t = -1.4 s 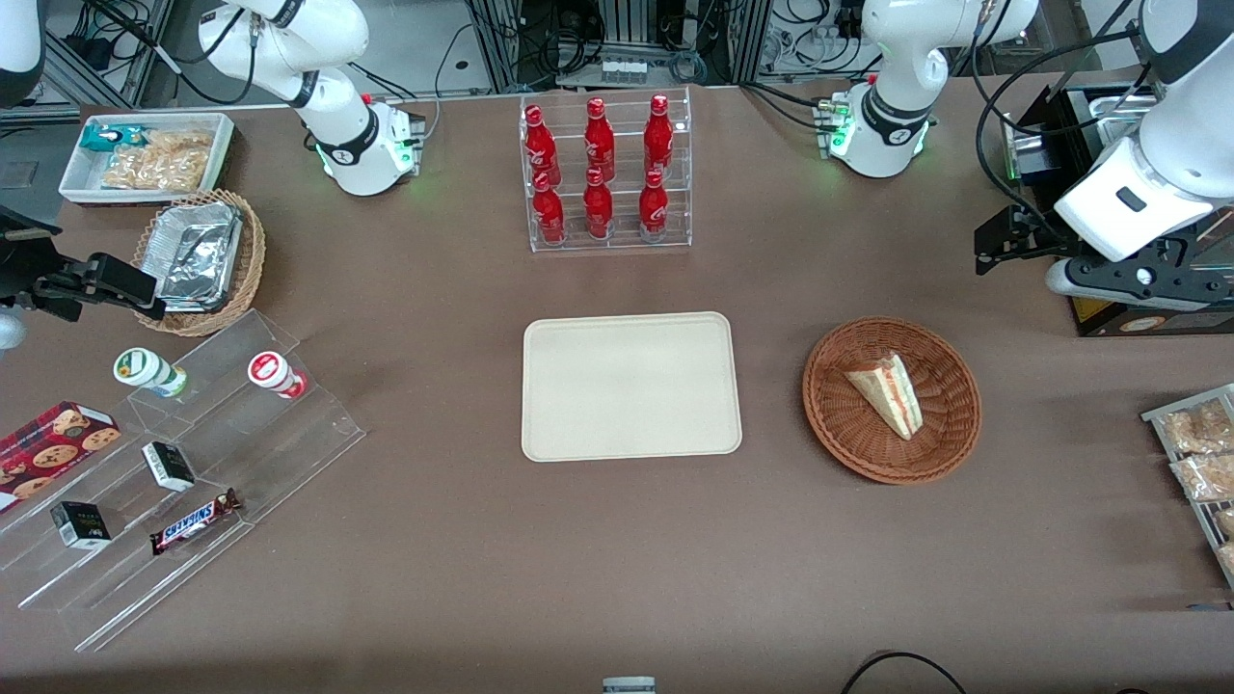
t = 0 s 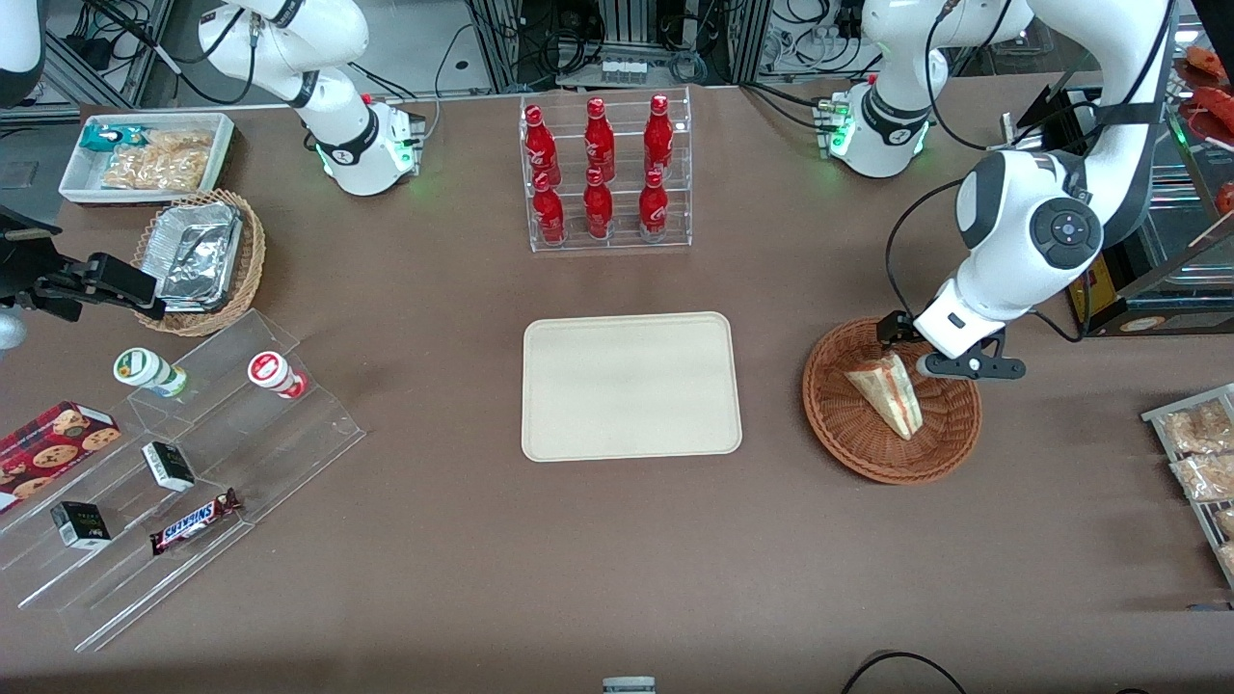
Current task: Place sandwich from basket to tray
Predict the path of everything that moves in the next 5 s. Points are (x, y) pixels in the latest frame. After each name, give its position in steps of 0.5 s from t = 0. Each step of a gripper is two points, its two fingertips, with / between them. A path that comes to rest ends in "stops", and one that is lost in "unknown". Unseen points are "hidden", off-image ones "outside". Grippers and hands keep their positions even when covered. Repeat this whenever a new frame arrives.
wrapped triangular sandwich: (887, 393) (889, 395) (891, 397) (887, 403) (870, 410) (802, 410) (684, 398) (636, 389) stops
gripper: (887, 346)/(944, 350) (872, 369)/(916, 347) (864, 383)/(898, 353) (867, 385)/(888, 370) (880, 382)/(889, 378) (791, 379)/(800, 377) (677, 365)/(686, 364) (624, 359)/(631, 359) (605, 371)/(638, 367) (629, 368)/(685, 355) (718, 387)/(777, 372)

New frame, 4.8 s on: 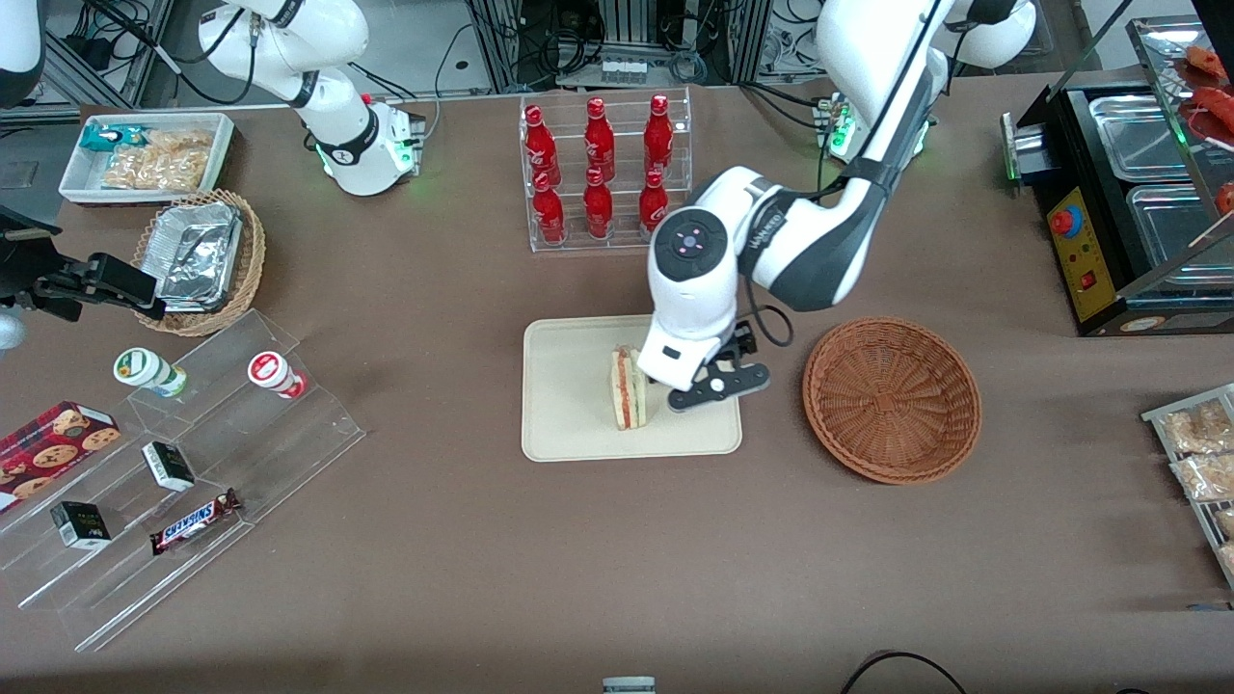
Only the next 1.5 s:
gripper: (675, 381)/(732, 364) (776, 376)/(838, 364) (878, 301)/(950, 300) (938, 283)/(1014, 284)

